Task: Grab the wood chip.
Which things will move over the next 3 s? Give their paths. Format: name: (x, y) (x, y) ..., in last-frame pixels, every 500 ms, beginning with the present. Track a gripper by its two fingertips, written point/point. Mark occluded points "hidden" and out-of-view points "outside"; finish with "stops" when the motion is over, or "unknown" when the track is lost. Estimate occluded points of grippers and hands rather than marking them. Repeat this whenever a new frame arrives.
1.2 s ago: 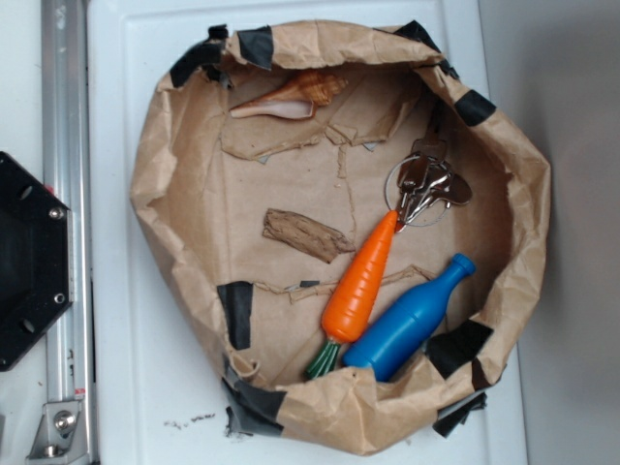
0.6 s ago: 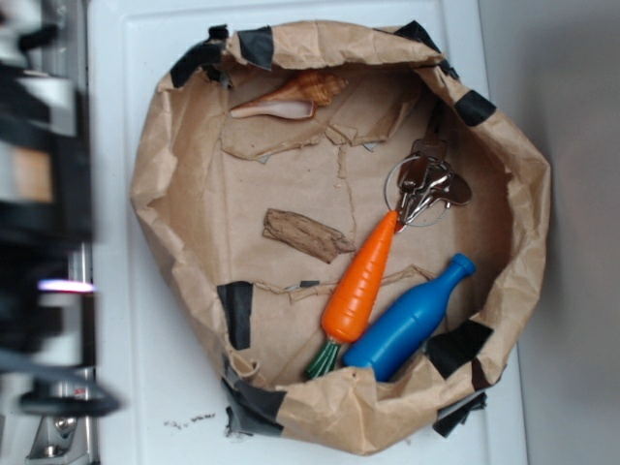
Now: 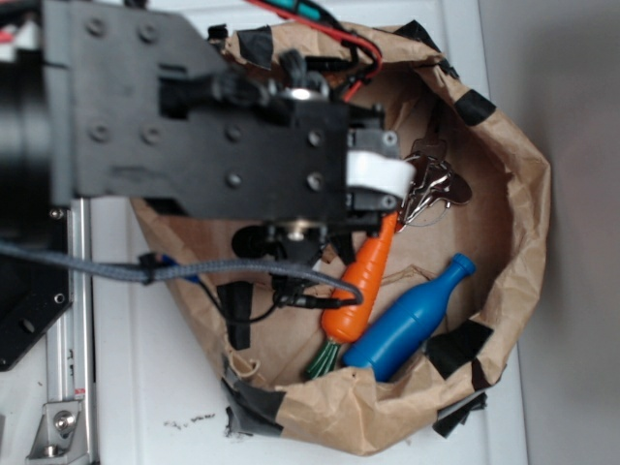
black robot gripper: (347, 262)/(344, 145) (283, 288)/(302, 176) (275, 285)/(298, 184) (305, 261)/(319, 205) (320, 242)/(327, 211) (311, 223)/(319, 192) (306, 211)/(314, 180)

